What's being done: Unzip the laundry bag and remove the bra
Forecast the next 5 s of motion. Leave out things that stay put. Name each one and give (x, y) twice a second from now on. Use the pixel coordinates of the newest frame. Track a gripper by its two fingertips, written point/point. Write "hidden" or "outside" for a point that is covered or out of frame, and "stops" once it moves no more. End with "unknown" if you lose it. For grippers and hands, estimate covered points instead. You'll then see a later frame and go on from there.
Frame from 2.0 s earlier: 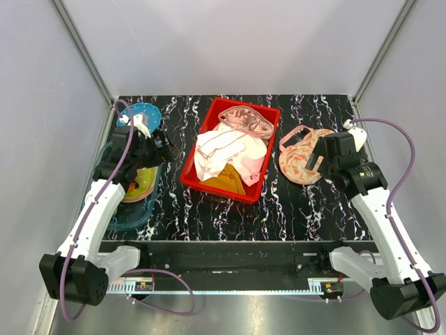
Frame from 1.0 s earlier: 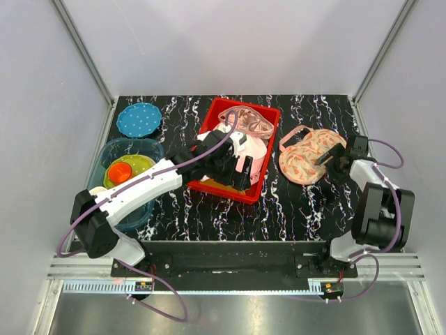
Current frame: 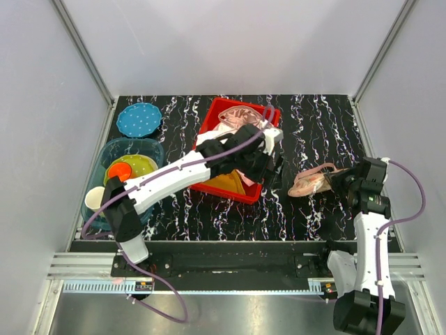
peach tulip-print laundry bag: (314, 181) (312, 182) (312, 182) (320, 193) (306, 175) (289, 198) (282, 202) (285, 205) (288, 207) (297, 208) (302, 207)
robot's left gripper: (262, 176)/(282, 187) (275, 185)/(286, 208) (293, 178)/(303, 202) (299, 182)/(299, 182) (280, 165)/(280, 165) (261, 176)/(261, 176) (257, 178)/(257, 178) (260, 177)/(260, 177) (261, 179)/(261, 179) (259, 157)/(266, 179) (265, 150)/(279, 153)
robot's right gripper: (326, 176)/(326, 176) (324, 177)/(324, 177) (322, 175)/(322, 175) (322, 172)/(323, 176) (326, 148)/(338, 158) (299, 156)/(312, 154) (287, 176)/(297, 164) (274, 189)/(281, 174) (270, 177)/(270, 177) (287, 179)/(287, 179) (293, 175)/(293, 175)

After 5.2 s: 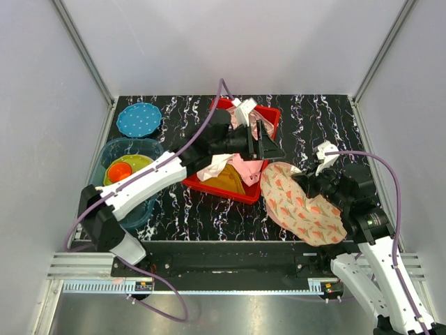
peach tulip-print laundry bag: (302, 206) (302, 206) (303, 206) (304, 205) (307, 202) (298, 192) (288, 182) (288, 189) (283, 198) (310, 183) (336, 180)
robot's left gripper: (274, 156)/(286, 155) (291, 174)/(299, 172) (295, 172)/(298, 171) (292, 168)/(292, 168) (269, 159)/(269, 159) (286, 151)/(286, 151) (294, 154)/(294, 154) (296, 156)/(296, 156) (294, 157)/(294, 157) (287, 145)/(287, 145) (293, 153)/(293, 153)
robot's right gripper: (294, 175)/(294, 175) (294, 175)/(294, 175) (294, 175)/(294, 175) (295, 174)/(295, 174) (306, 175)/(306, 175) (301, 183)/(322, 173) (298, 169)/(320, 156) (289, 175)/(306, 156) (302, 173)/(302, 173) (345, 180)/(345, 180) (365, 181)/(365, 181)

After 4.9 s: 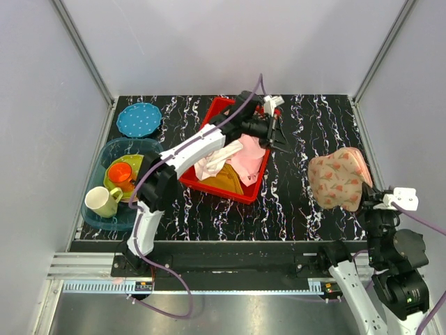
peach tulip-print laundry bag: (339, 179) (311, 188) (288, 192) (281, 191) (280, 189) (278, 151) (263, 171) (263, 174) (265, 176) (276, 178) (274, 181)
robot's left gripper: (292, 151)/(292, 151) (288, 142)/(290, 141) (277, 159)/(276, 167) (268, 176)/(265, 185) (271, 173)/(271, 173) (266, 136)/(266, 136) (257, 163)/(257, 163) (266, 164)/(266, 164) (264, 166)/(265, 166) (252, 141)/(262, 150) (280, 141)/(284, 147)
robot's right gripper: (367, 182)/(367, 182) (340, 181)/(340, 181) (312, 179)/(312, 179) (310, 172)/(310, 172) (313, 167)/(313, 167) (290, 197)/(308, 178) (289, 184)/(307, 164) (280, 169)/(298, 149) (288, 168)/(288, 168) (309, 175)/(309, 175) (309, 178)/(309, 178)

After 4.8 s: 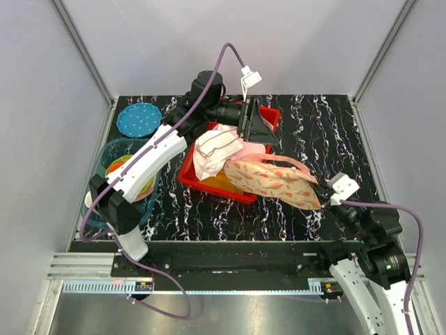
peach tulip-print laundry bag: (274, 181) (274, 181) (273, 181) (273, 183) (273, 186) (274, 185) (274, 184) (280, 180) (287, 179) (283, 180) (284, 184)
robot's left gripper: (275, 136)/(279, 142) (292, 155)/(297, 158) (295, 166)/(297, 164) (298, 163)/(298, 161) (293, 172)/(297, 171) (297, 170)/(298, 169) (297, 169)/(297, 169) (282, 157)/(282, 157) (247, 145)/(247, 145) (268, 149)/(268, 149) (283, 157)/(283, 157)
robot's right gripper: (309, 178)/(309, 178) (308, 179)/(308, 179) (307, 178)/(307, 178) (307, 178)/(307, 178) (307, 178)/(307, 178) (307, 179)/(307, 179) (308, 178)/(308, 178) (316, 178)/(316, 178) (339, 180)/(339, 180) (314, 180)/(340, 174) (287, 175)/(307, 158)

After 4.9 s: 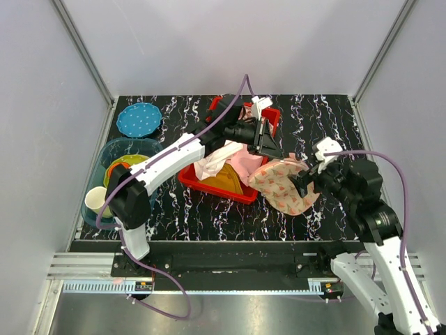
peach tulip-print laundry bag: (284, 184) (281, 187) (289, 186) (301, 185) (286, 180) (283, 177) (283, 177) (283, 177) (282, 177) (284, 179) (287, 179)
robot's left gripper: (283, 157)/(283, 157) (286, 153)/(286, 153) (285, 146)/(285, 146) (300, 150)/(300, 150) (289, 141)/(300, 136) (263, 129)/(276, 125) (253, 157)/(268, 158) (262, 163)/(273, 164) (269, 165)/(269, 165) (272, 168)/(272, 168) (274, 167)/(274, 167)
robot's right gripper: (289, 175)/(310, 159) (290, 163)/(290, 163) (341, 172)/(341, 172) (341, 171)/(341, 171) (313, 158)/(313, 158) (295, 154)/(295, 154) (299, 152)/(299, 152) (293, 154)/(295, 154) (326, 154)/(345, 169) (318, 179)/(325, 199) (312, 182)/(314, 190)

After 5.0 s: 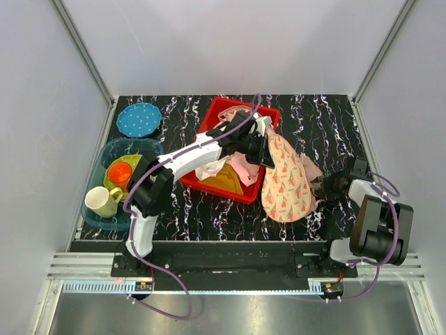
peach tulip-print laundry bag: (286, 179) (294, 178) (296, 182) (291, 184) stops
beige bra: (307, 181) (328, 162) (362, 91) (344, 97) (269, 117) (231, 153) (225, 162) stops
robot's left gripper: (274, 167)/(274, 167) (279, 169)/(279, 169) (297, 168)/(297, 168) (268, 156)/(284, 156) (199, 121)/(215, 118) (165, 131)/(182, 123) (179, 146)/(193, 139) (196, 154)/(211, 151) (214, 169)/(229, 170) (211, 168)/(227, 170) (197, 159)/(215, 159)
robot's right gripper: (313, 183)/(314, 190) (347, 152)/(347, 152) (385, 92)/(385, 92) (364, 95)/(364, 95) (288, 102)/(288, 102) (239, 149)/(239, 149) (235, 156)/(241, 159) (257, 144)/(275, 151) (278, 199)/(297, 207) (298, 186)/(316, 200) (313, 178)/(332, 194)

